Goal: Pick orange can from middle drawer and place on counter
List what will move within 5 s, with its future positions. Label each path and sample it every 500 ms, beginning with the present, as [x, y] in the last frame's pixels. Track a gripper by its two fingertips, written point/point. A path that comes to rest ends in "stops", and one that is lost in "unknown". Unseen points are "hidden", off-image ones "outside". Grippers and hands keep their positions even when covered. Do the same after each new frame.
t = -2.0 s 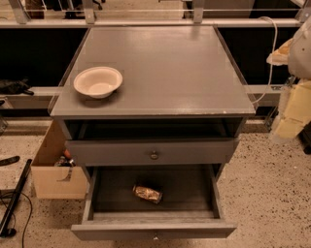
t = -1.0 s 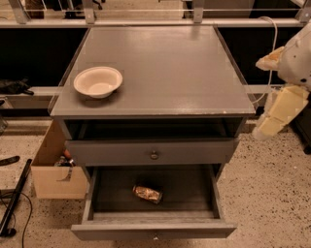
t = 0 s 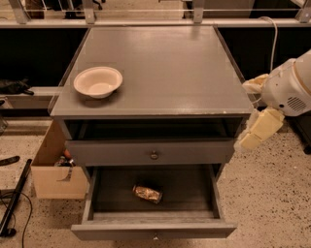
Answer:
robot gripper with yellow fingers: [238, 148]/[243, 86] [220, 166]/[235, 107] [202, 185]/[228, 129] [197, 188]/[223, 134] [183, 200]/[211, 152] [173, 209]/[201, 165] [165, 213]/[193, 173] [158, 214]/[185, 177] [152, 216]/[177, 180] [147, 216]/[173, 182] [147, 209]/[171, 178]

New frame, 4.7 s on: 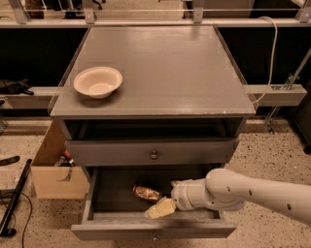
robot gripper with yellow fingers: [146, 215]/[172, 183] [147, 207]/[170, 176] [146, 205]/[168, 174] [144, 206]/[167, 175] [145, 206]/[167, 175] [144, 206]/[167, 176] [142, 207]/[165, 177] [141, 209]/[164, 178] [142, 207]/[161, 183] [144, 204]/[156, 187] [144, 203]/[155, 189]

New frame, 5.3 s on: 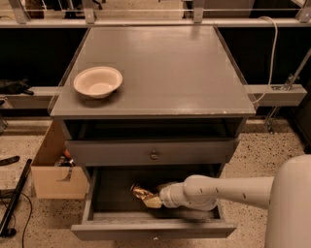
orange can: [144, 195] [146, 195] [149, 192] [160, 182] [173, 178] [183, 189] [185, 187] [195, 172] [204, 156] [206, 154] [217, 139]
robot gripper with yellow fingers: [144, 202]/[155, 189] [146, 202]/[156, 188] [150, 199]/[160, 185] [160, 190]/[171, 176] [173, 186]/[185, 171] [184, 197]/[194, 182] [186, 196]/[196, 180] [195, 182]/[206, 165] [205, 167]/[217, 147] [206, 165]/[218, 146] [216, 153]/[231, 131]

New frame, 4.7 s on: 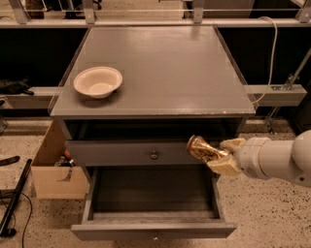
orange can: [207, 152] [222, 133] [235, 115] [233, 112] [225, 103] [214, 92] [203, 80] [193, 77] [183, 65] stops
robot gripper with yellow fingers: [207, 164]/[220, 144] [221, 148]/[237, 125] [233, 132]/[251, 104] [231, 129]/[249, 101] [224, 120]/[240, 92] [214, 107]/[227, 81] [204, 94]/[215, 69] [195, 89]/[204, 65] [186, 77]/[194, 55] stops

